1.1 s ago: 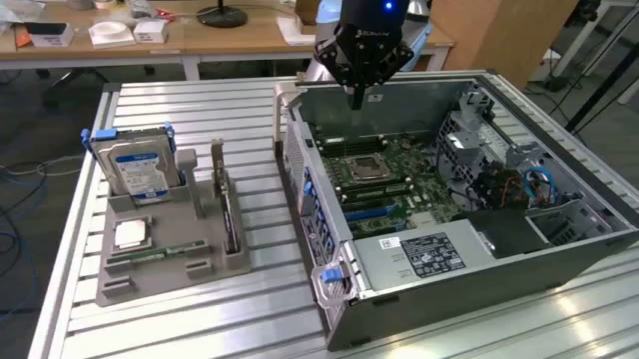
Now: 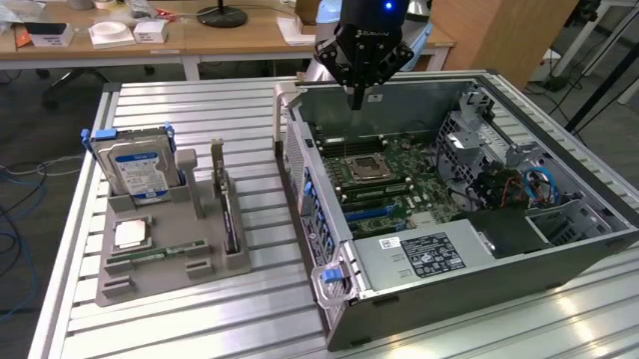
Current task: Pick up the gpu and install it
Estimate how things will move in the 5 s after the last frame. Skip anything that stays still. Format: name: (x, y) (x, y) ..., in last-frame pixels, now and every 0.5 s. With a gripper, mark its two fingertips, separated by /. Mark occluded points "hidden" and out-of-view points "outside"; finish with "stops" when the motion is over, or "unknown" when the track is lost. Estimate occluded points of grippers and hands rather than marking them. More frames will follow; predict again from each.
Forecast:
gripper: (353, 106)/(353, 106) (352, 106)/(352, 106) (350, 106)/(350, 106) (349, 106)/(349, 106) (348, 107)/(347, 107) (346, 107)/(345, 107) (344, 107)/(344, 107) (343, 107)/(343, 107) stops

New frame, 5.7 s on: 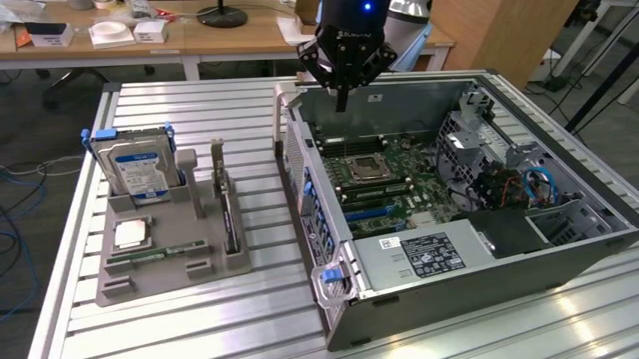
gripper: (337, 108)/(337, 108) (336, 108)/(336, 108) (335, 109)/(335, 109) (334, 109)/(333, 109) (333, 109)/(332, 109) (332, 109)/(331, 109) (331, 109)/(330, 109) (329, 109)/(328, 109) (327, 110)/(326, 110) (325, 110)/(324, 110) (322, 110)/(321, 110)

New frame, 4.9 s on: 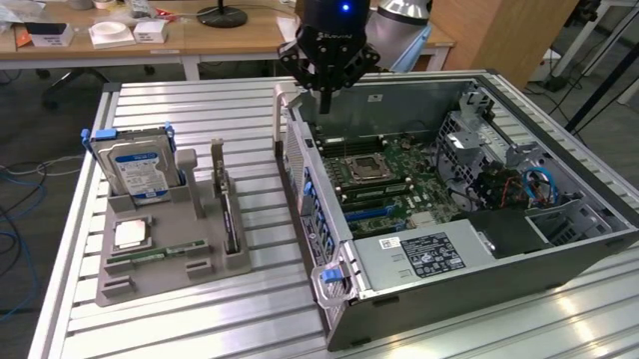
gripper: (322, 110)/(322, 110) (320, 110)/(320, 110) (318, 111)/(317, 111) (315, 111)/(315, 111) (312, 111)/(312, 111) (309, 112)/(309, 112) (307, 112)/(306, 112) (305, 112)/(305, 112) stops

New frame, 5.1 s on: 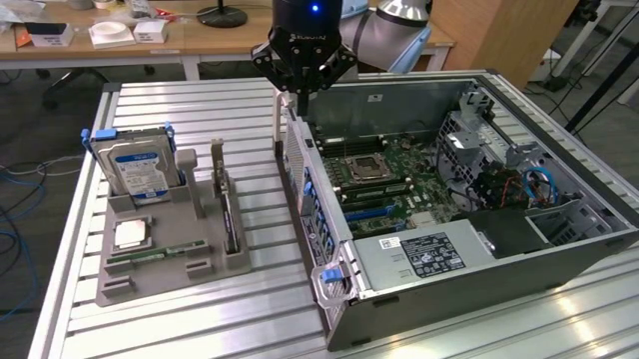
gripper: (300, 113)/(300, 113) (299, 113)/(298, 113) (297, 113)/(297, 113) (296, 113)/(295, 113) (295, 113)/(294, 113) (293, 113)/(292, 113) (291, 113)/(291, 113) (290, 113)/(290, 113) stops

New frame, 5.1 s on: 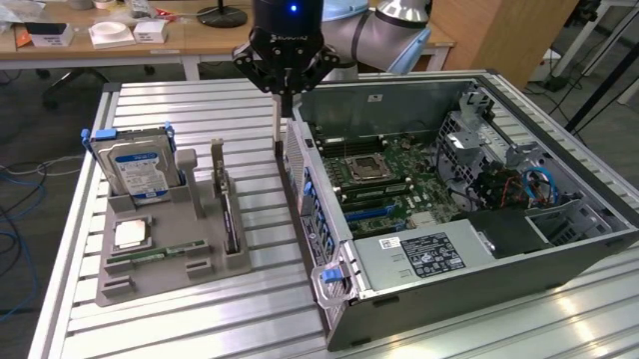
gripper: (285, 114)/(285, 114) (283, 114)/(283, 114) (282, 114)/(281, 114) (279, 114)/(279, 115) (277, 115)/(277, 115) (275, 115)/(275, 115) (273, 115)/(272, 115) (271, 115)/(270, 115) (269, 116)/(268, 116) stops

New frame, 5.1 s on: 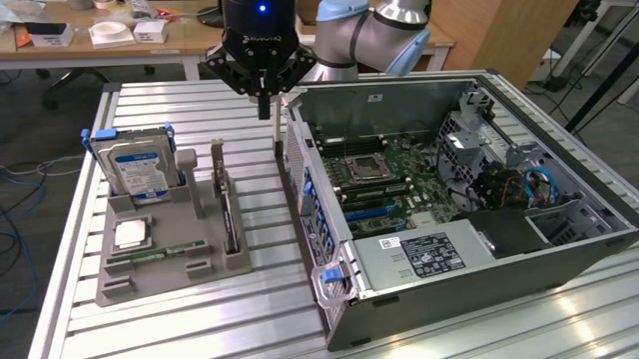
gripper: (264, 116)/(263, 116) (261, 116)/(261, 116) (259, 116)/(258, 116) (256, 117)/(256, 117) (254, 117)/(254, 117) (252, 117)/(251, 117) (249, 117)/(249, 117) (247, 118)/(246, 118) (244, 118)/(243, 118) (241, 118)/(240, 118) (238, 119)/(237, 119)

